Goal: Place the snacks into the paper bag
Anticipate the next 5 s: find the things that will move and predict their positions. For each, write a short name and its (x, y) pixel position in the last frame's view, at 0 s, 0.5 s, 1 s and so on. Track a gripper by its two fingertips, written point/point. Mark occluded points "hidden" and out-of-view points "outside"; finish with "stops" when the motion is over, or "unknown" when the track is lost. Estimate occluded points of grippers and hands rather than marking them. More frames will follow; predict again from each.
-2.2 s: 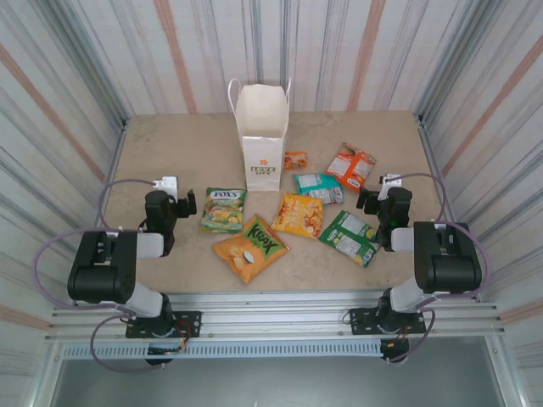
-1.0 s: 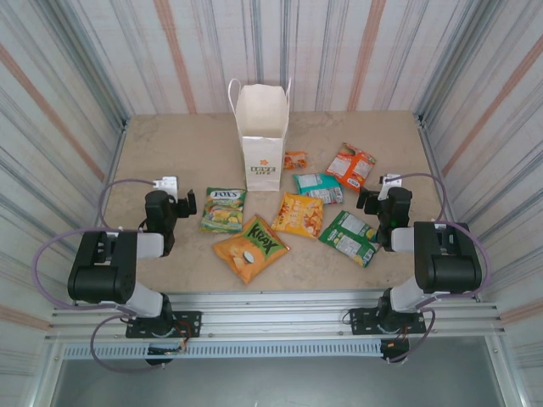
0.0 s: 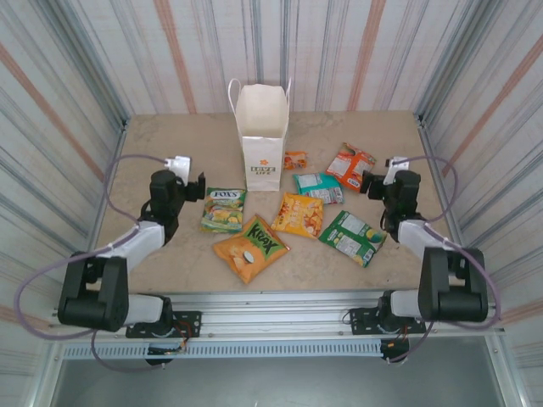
yellow snack packet: (299, 215) (299, 215) (299, 215) (299, 215) (299, 215) (306, 185) (314, 143) (298, 101) (271, 88) (259, 99) (258, 113)
robot's left gripper: (173, 171)/(202, 174) (211, 178)/(228, 183) (244, 205)/(254, 210) (247, 209)/(257, 213) (248, 211)/(257, 215) (243, 197)/(253, 201) (222, 155)/(234, 156) (226, 116)/(238, 115) (235, 106)/(237, 106) (236, 111)/(236, 111) (233, 113)/(237, 112)
robot's right gripper: (364, 173)/(393, 175) (350, 162)/(368, 173) (320, 199)/(333, 206) (313, 211)/(325, 217) (313, 215)/(314, 215) (321, 199)/(321, 199) (330, 144)/(330, 144) (314, 107)/(314, 107) (285, 94)/(285, 94) (266, 102)/(266, 102) (257, 111)/(269, 111)

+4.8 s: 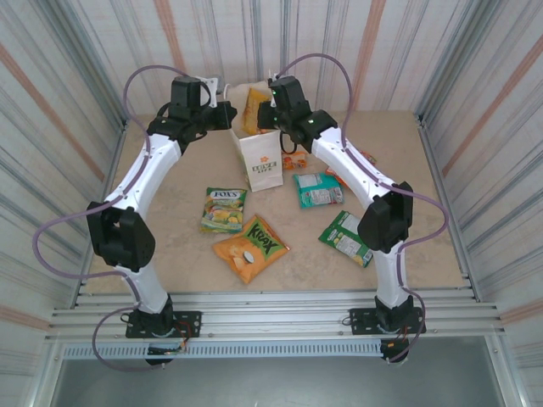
orange Krax packet: (251, 248) (251, 248) (251, 248) (251, 248) (252, 248) (256, 246) (260, 243) (261, 243) (262, 243) (264, 240) (267, 237)
robot's left gripper: (235, 112)/(235, 112) (227, 113)/(240, 112) (206, 133)/(223, 131) (218, 213)/(231, 211) (224, 237)/(235, 234) (232, 250)/(240, 249) (238, 247)/(247, 246) (228, 244)/(236, 242) (233, 251)/(239, 249) (239, 249)/(245, 248) (240, 249)/(246, 247)
robot's right gripper: (260, 112)/(266, 112) (265, 104)/(279, 105) (284, 164)/(297, 167) (272, 234)/(287, 242) (264, 255)/(278, 265) (270, 245)/(283, 255) (283, 222)/(296, 230) (278, 245)/(291, 252) (276, 246)/(287, 253) (269, 241)/(279, 248) (270, 240)/(275, 244)

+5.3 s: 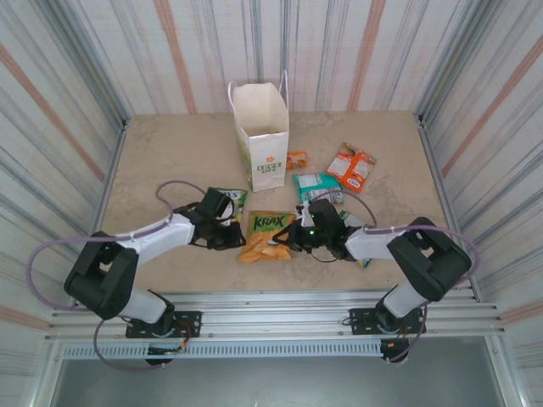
orange Krax packet: (268, 236) (275, 181) (282, 125) (273, 101) (265, 83) (263, 89) (262, 101) (261, 113) (259, 122) (257, 132) (258, 142)
robot's left gripper: (238, 244)/(245, 243) (230, 183)/(241, 181) (227, 122)/(239, 119) (231, 104)/(236, 101) (236, 103)/(236, 103) (236, 103)/(237, 103) (236, 103)/(236, 102) (239, 107)/(239, 107) (239, 108)/(239, 108) (239, 108)/(239, 108) (227, 110)/(238, 106)
robot's right gripper: (274, 239)/(276, 240) (289, 205)/(291, 206) (295, 126)/(299, 126) (281, 89)/(281, 89) (274, 66)/(274, 66) (253, 90)/(253, 90) (250, 104)/(250, 104) (259, 109)/(259, 109) (248, 112)/(248, 112) (256, 124)/(265, 124) (266, 109)/(280, 109)

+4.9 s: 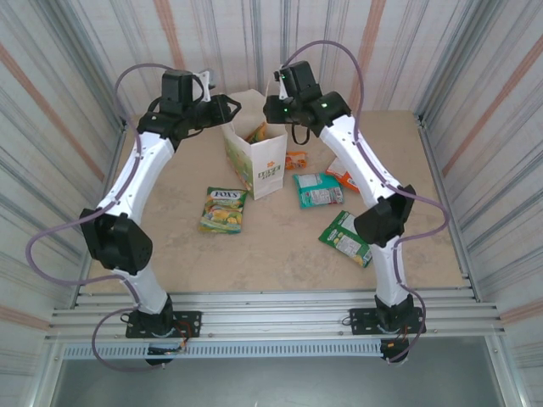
white paper bag: (255, 142) (255, 142) (255, 142) (260, 152) (266, 161) (267, 165) stops
orange Krax packet: (258, 142) (258, 142) (258, 142) (263, 152) (269, 161) (269, 166) stops
robot's left gripper: (230, 110)/(240, 107) (218, 118)/(230, 114) (222, 123)/(234, 120) (224, 122)/(234, 119) (225, 128)/(235, 125) (219, 137)/(231, 134) (201, 152)/(216, 148) (197, 206)/(209, 199) (193, 220)/(203, 211) (198, 226)/(208, 217) (208, 221)/(214, 215)
robot's right gripper: (265, 111)/(278, 111) (277, 116)/(292, 115) (272, 127)/(285, 127) (284, 127)/(284, 127) (293, 145)/(294, 145) (288, 157)/(290, 157) (287, 148)/(302, 150) (291, 185)/(304, 185) (284, 200)/(295, 200) (280, 200)/(291, 199) (278, 199)/(289, 198)

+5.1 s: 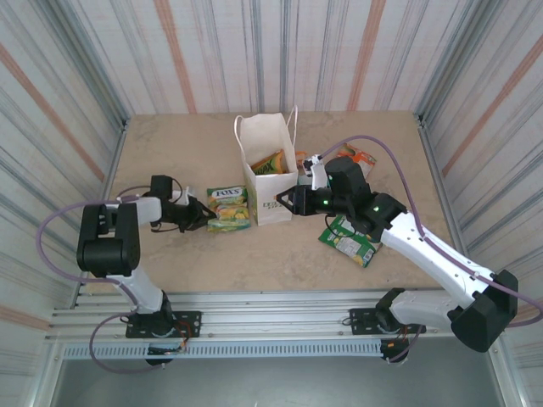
green and yellow Fox's packet: (228, 209) (218, 204) (214, 197) (220, 200) (228, 216) (236, 224) (244, 232) (270, 203) (288, 150) (283, 130) (273, 137)
robot's left gripper: (212, 220)/(216, 216) (214, 211)/(214, 211) (213, 196)/(213, 196) (216, 208)/(216, 208) (212, 238)/(212, 238) (212, 240)/(212, 240) (214, 228)/(215, 228) (221, 184)/(234, 210) (215, 142)/(239, 154) (222, 123)/(242, 127) (236, 123)/(238, 124)
robot's right gripper: (278, 199)/(289, 198) (280, 197)/(290, 196) (283, 195)/(293, 192) (271, 184)/(279, 177) (252, 205)/(261, 183) (241, 229)/(244, 206) (246, 229)/(247, 226) (273, 200)/(274, 198) (297, 148)/(299, 147) (290, 124)/(292, 124) (273, 134)/(275, 134)

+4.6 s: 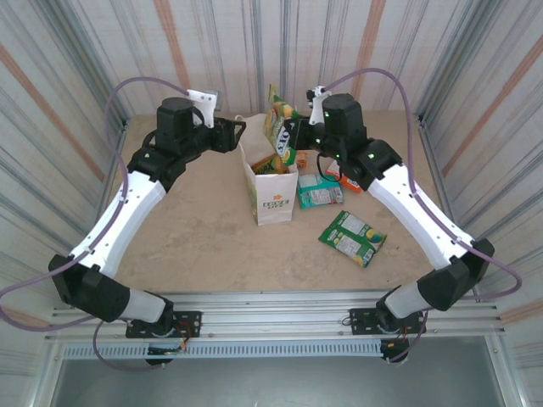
white paper bag: (268, 167) (268, 167) (271, 166) (267, 166) (265, 167) (254, 169) stops
orange Krax packet: (270, 170) (270, 170) (271, 171) (271, 171) (268, 172) (258, 175) (254, 178) stops
green and yellow Fox's packet: (282, 126) (271, 139) (274, 160) (272, 164) (270, 164) (260, 168) (257, 171) stops
robot's left gripper: (225, 122)/(244, 125) (236, 123)/(237, 123) (238, 125)/(238, 125) (234, 124)/(234, 124) (233, 124)/(233, 124) (222, 124)/(222, 124) (198, 126)/(215, 130) (190, 153)/(211, 159) (204, 196)/(220, 202) (210, 196)/(225, 202) (223, 199)/(235, 206)
robot's right gripper: (286, 124)/(288, 124) (271, 135)/(273, 135) (264, 139)/(276, 138) (299, 122)/(318, 123) (288, 131)/(294, 131) (277, 133)/(277, 133) (267, 136)/(280, 134) (318, 165)/(333, 167) (364, 226)/(378, 238) (366, 239)/(379, 251) (359, 239)/(370, 249)

